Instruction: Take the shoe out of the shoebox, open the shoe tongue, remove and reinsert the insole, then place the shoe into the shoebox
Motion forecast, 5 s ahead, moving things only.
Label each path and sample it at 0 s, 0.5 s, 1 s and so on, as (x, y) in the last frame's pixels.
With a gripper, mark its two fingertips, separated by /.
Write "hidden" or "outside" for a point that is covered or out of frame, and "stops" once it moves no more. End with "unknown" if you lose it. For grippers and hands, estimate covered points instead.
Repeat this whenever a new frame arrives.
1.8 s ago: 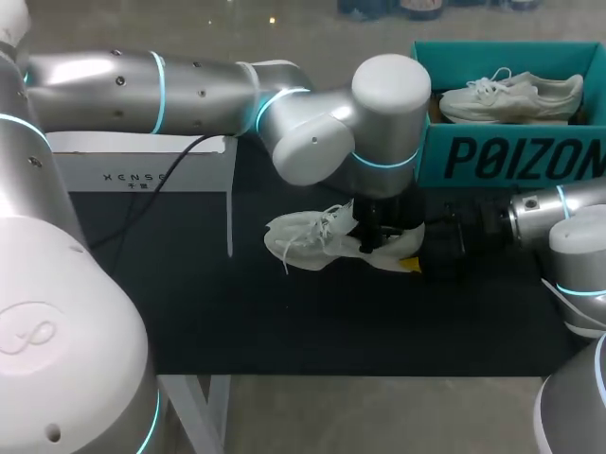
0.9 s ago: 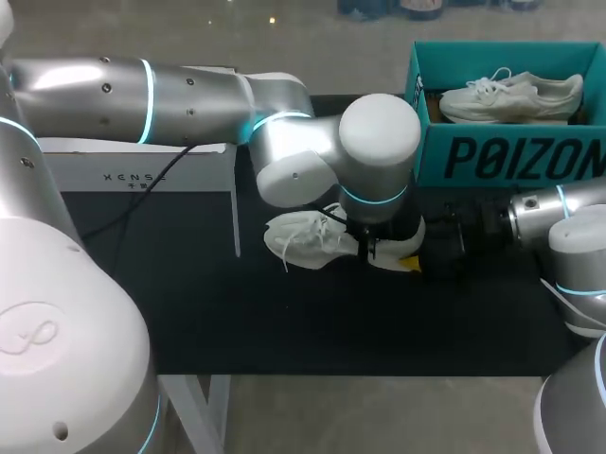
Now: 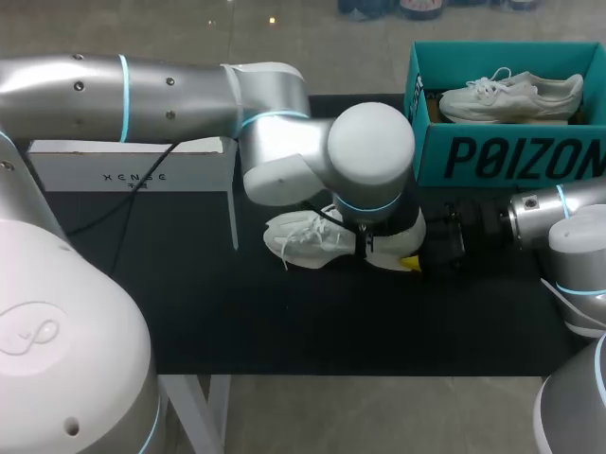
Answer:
blue insole: hidden hidden (347, 239) (350, 235) (350, 234) (350, 234) (351, 233) (352, 232) (353, 231) (365, 222) (380, 198)
robot's left gripper: (362, 229)/(362, 230) (358, 220)/(358, 221) (351, 211)/(351, 211) (357, 201)/(357, 201) (375, 211)/(375, 211) (361, 221)/(361, 222) (361, 222)/(361, 233) (372, 218)/(373, 228) (377, 219)/(377, 222) (384, 216)/(384, 218) (418, 171)/(418, 173)

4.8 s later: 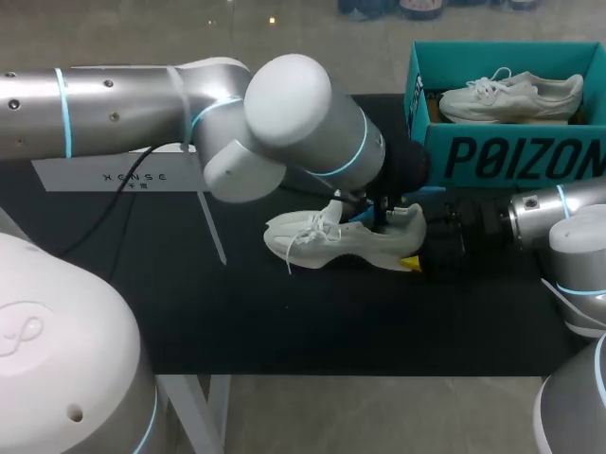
blue insole: (376, 213) (387, 175) (392, 153) (391, 153) (431, 129) (446, 106) (416, 91) (395, 77) (386, 66) stops
robot's left gripper: (401, 196)/(401, 198) (427, 136)/(427, 139) (406, 130)/(405, 132) (406, 130)/(406, 132) (438, 103)/(438, 105) (440, 70)/(439, 72) (403, 43)/(402, 45) (367, 27)/(365, 28) (360, 1)/(359, 2) (367, 1)/(366, 2) (367, 2)/(366, 2)

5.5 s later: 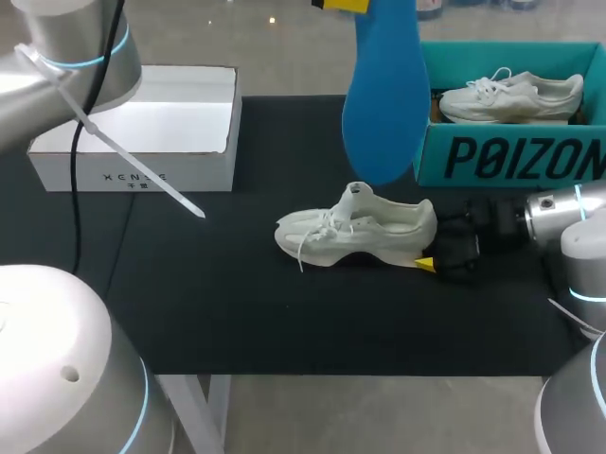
robot's right gripper: (415, 263)/(415, 227) (444, 253)/(444, 215) (455, 228)/(454, 191) (458, 214)/(458, 176) (455, 213)/(454, 174) (455, 209)/(453, 171) (454, 209)/(453, 171) (454, 209)/(453, 171) (449, 207)/(447, 169) (417, 205)/(415, 167) (407, 213)/(407, 178)

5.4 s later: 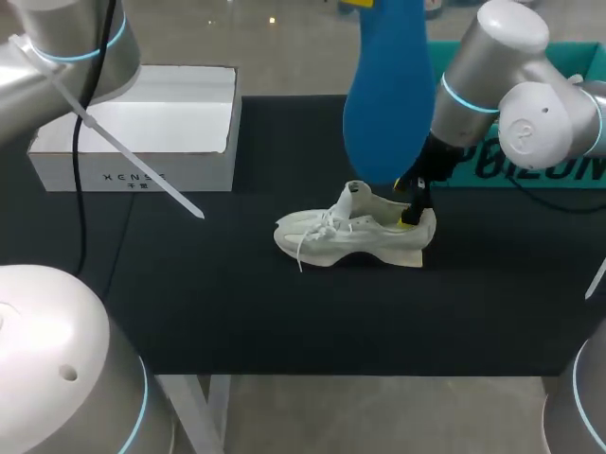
white sneaker: (356, 231) (356, 231) (360, 233) (380, 224) (389, 220) (389, 218) (393, 205) (397, 196) (398, 207) (397, 224) (395, 242)
robot's right gripper: (402, 227)/(399, 193) (390, 224)/(389, 208) (394, 217)/(393, 215) (417, 199)/(417, 198) (420, 198)/(420, 196) (425, 205)/(425, 204) (425, 209)/(426, 209) (429, 209)/(431, 209) (430, 230)/(432, 230) (437, 253)/(438, 253) (423, 269)/(425, 269)

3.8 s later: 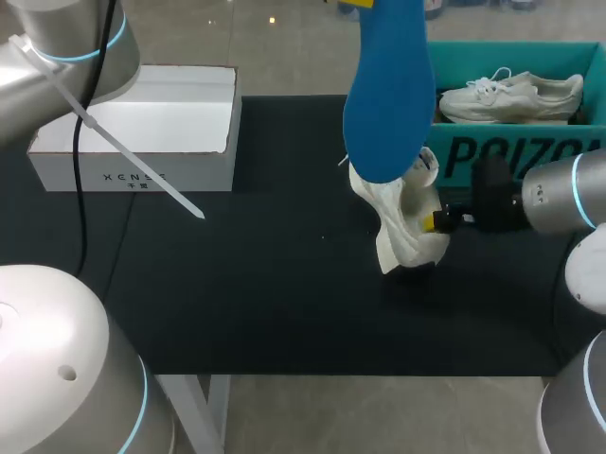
white sneaker: (399, 200) (397, 217) (396, 235) (394, 251) (392, 260) stops
robot's right gripper: (426, 225)/(427, 225) (439, 246)/(441, 247) (430, 261)/(432, 262) (417, 274)/(419, 275) (399, 244)/(430, 252) (403, 215)/(438, 222) (427, 175)/(442, 193) (436, 155)/(443, 178) (417, 150)/(424, 173) stops

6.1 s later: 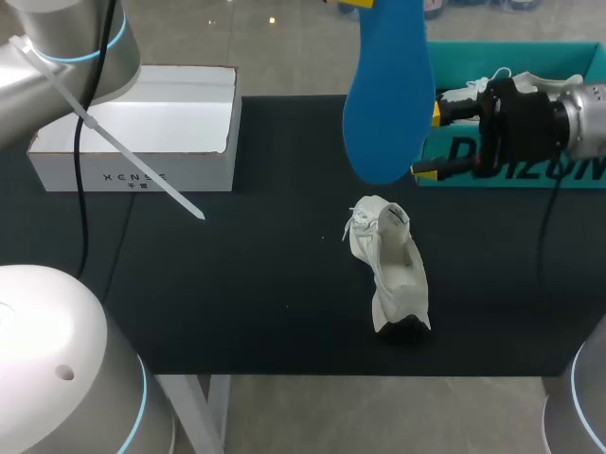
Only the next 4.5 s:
blue insole: (390, 61) (390, 61) (390, 61) (390, 61) (390, 61) (384, 78) (370, 119) (359, 158) (357, 179) (356, 180)
robot's left gripper: outside outside outside outside outside outside (357, 52)/(356, 54) (348, 137)/(346, 140) (345, 158)/(343, 161) (342, 161)/(341, 164)
robot's right gripper: (410, 125)/(410, 167) (394, 126)/(393, 169) (396, 106)/(393, 152) (395, 80)/(393, 126) stops

